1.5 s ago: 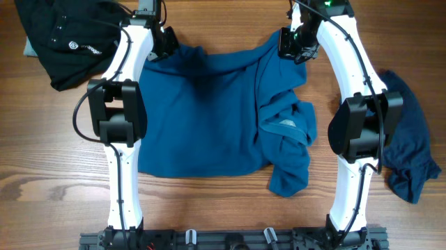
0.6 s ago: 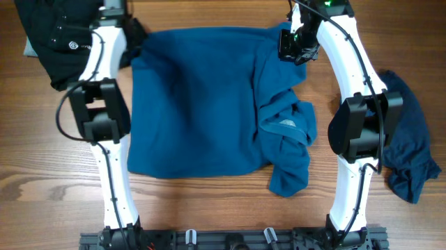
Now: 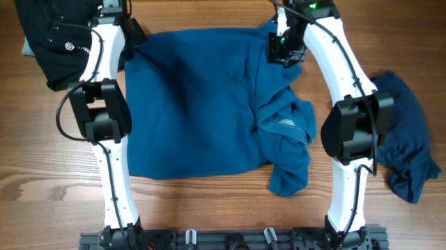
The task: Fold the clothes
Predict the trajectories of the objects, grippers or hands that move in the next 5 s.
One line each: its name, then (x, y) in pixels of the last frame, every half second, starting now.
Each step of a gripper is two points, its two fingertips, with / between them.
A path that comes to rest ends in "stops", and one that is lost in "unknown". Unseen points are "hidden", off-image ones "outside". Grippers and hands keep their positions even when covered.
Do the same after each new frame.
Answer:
robot's left gripper: (126, 48)/(139, 41) (146, 51)/(157, 46) (147, 72)/(154, 69) (165, 103)/(171, 101) (163, 110)/(168, 108) (152, 93)/(165, 89) (156, 128)/(191, 119) (161, 158)/(185, 148) (176, 162)/(176, 162) (175, 171)/(175, 171) (176, 169)/(176, 169)
robot's right gripper: (268, 61)/(274, 61) (263, 73)/(272, 73) (258, 87)/(264, 87) (266, 83)/(275, 84) (277, 75)/(297, 76) (279, 92)/(311, 93) (243, 114)/(275, 111) (245, 107)/(278, 107) (240, 125)/(258, 125) (261, 115)/(281, 119) (323, 109)/(331, 113)

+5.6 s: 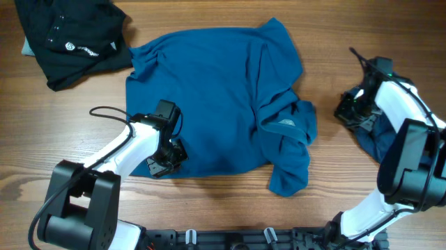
blue polo shirt: (215, 105) (215, 105) (215, 105) (215, 105) (223, 106) (234, 107) (238, 107) stops
crumpled navy garment: (397, 131) (405, 130) stops
robot's left gripper: (177, 169)/(177, 169) (177, 169)/(177, 169) (177, 169)/(177, 169) (173, 171)/(173, 171) (167, 171)/(167, 171) (163, 168)/(163, 168) (151, 166)/(151, 166) (146, 156)/(146, 156) (148, 76)/(173, 63) (157, 47)/(173, 42) (160, 50)/(160, 50)
robot's right gripper: (344, 123)/(344, 123) (370, 129)/(370, 130) (329, 108)/(331, 110) (257, 122)/(262, 123) (280, 133)/(285, 135) (310, 135)/(312, 136) (312, 137)/(312, 137) (316, 107)/(326, 113) (277, 48)/(302, 53) (273, 42)/(283, 43) (273, 42)/(279, 43)

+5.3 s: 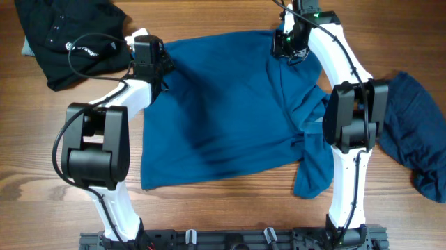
blue polo shirt: (238, 107) (238, 107) (240, 107) (248, 105) (248, 105) (248, 105) (248, 105) (248, 105) (246, 105) (238, 103) (236, 103)
robot's left gripper: (158, 57)/(158, 57) (146, 63)/(146, 63) (147, 63)/(147, 63) (147, 57)/(147, 57) (147, 48)/(163, 43) (184, 61)/(216, 63) (193, 87)/(201, 87) (188, 92)/(188, 92) (174, 93)/(174, 93) (157, 92)/(160, 91) (159, 97)/(171, 94)
robot's right gripper: (273, 52)/(279, 53) (272, 48)/(279, 48) (282, 54)/(289, 54) (313, 56)/(320, 58) (294, 56)/(324, 60) (311, 20)/(345, 34) (307, 41)/(341, 56) (300, 46)/(335, 59) (294, 48)/(330, 60) (294, 48)/(330, 60) (295, 56)/(331, 67)

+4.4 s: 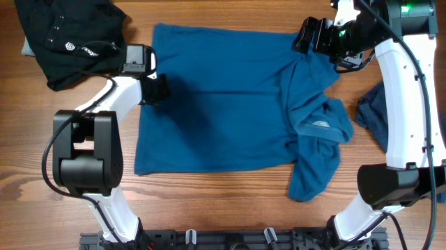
robot's left gripper: (159, 92)/(160, 92) (160, 96)/(168, 94) (156, 110)/(177, 104) (164, 133)/(195, 124) (168, 146)/(196, 134) stops
robot's right gripper: (294, 48)/(330, 60) (295, 52)/(330, 63) (272, 73)/(313, 76) (283, 85)/(324, 88) (285, 106)/(320, 110) (284, 120)/(304, 123) (285, 117)/(305, 120) (289, 118)/(309, 123) (297, 118)/(297, 118) (314, 104)/(315, 105) (359, 89)/(359, 89)

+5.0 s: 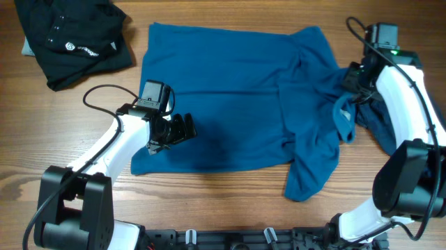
crumpled navy garment: (408, 130) (408, 130) (408, 130) (409, 130) (412, 128) (422, 123) stops
robot's right gripper: (359, 89)/(359, 89) (362, 84)/(392, 98) (372, 103)/(380, 107) (366, 122)/(369, 125) (365, 126)/(368, 129) (392, 136)/(394, 140) (367, 100)/(382, 115) (328, 133)/(356, 153) (305, 164)/(326, 187) (310, 163)/(330, 188) (311, 172)/(325, 192)

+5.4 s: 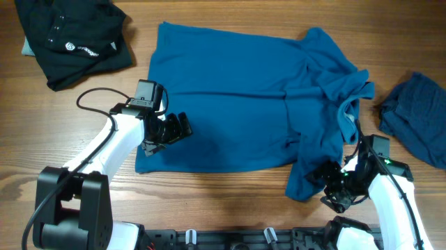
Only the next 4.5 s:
robot's left gripper: (163, 145)/(190, 131) (163, 144)/(190, 131) (163, 144)/(190, 131) (168, 143)/(185, 135) (173, 142)/(177, 140) (165, 145)/(182, 136) stops
robot's right gripper: (306, 178)/(321, 199) (289, 186)/(309, 203) (297, 186)/(306, 194) (311, 189)/(312, 189) (334, 157)/(335, 157) (320, 163)/(327, 168) (298, 198)/(310, 207) (299, 193)/(314, 208) (306, 199)/(306, 199) (327, 173)/(328, 173)

